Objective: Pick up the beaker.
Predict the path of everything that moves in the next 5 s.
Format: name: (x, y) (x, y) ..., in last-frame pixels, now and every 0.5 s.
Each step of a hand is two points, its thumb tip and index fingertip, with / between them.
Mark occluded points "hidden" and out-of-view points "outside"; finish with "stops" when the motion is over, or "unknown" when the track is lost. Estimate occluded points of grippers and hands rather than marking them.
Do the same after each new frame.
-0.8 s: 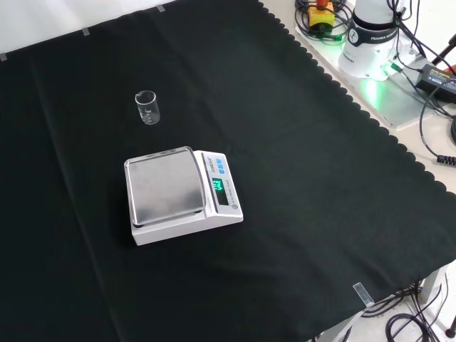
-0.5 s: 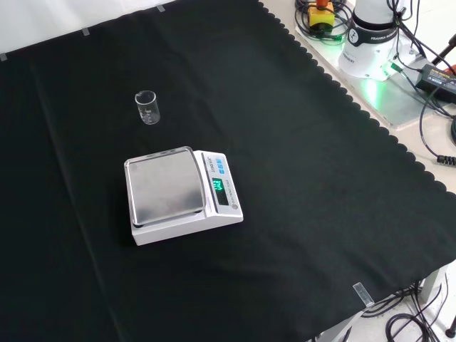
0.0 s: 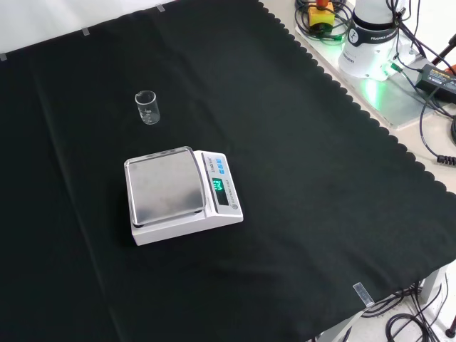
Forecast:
white and black robot hand: outside outside outside (180, 25)/(132, 15) (176, 39)/(128, 29) (171, 64)/(122, 52) (164, 79)/(116, 67) (156, 92)/(111, 79) (151, 102)/(108, 91) (153, 105)/(111, 95) (155, 108)/(116, 100)

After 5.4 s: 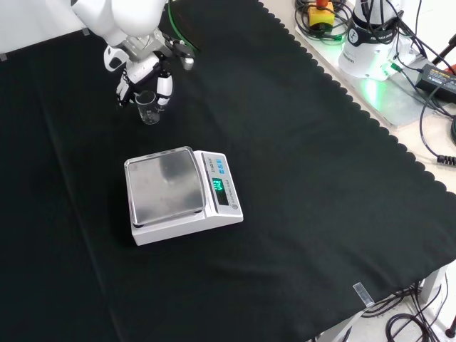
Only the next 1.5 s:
white and black robot hand: (157, 111)/(123, 105) (155, 108)/(131, 105) (156, 106)/(135, 103) (158, 103)/(137, 100)

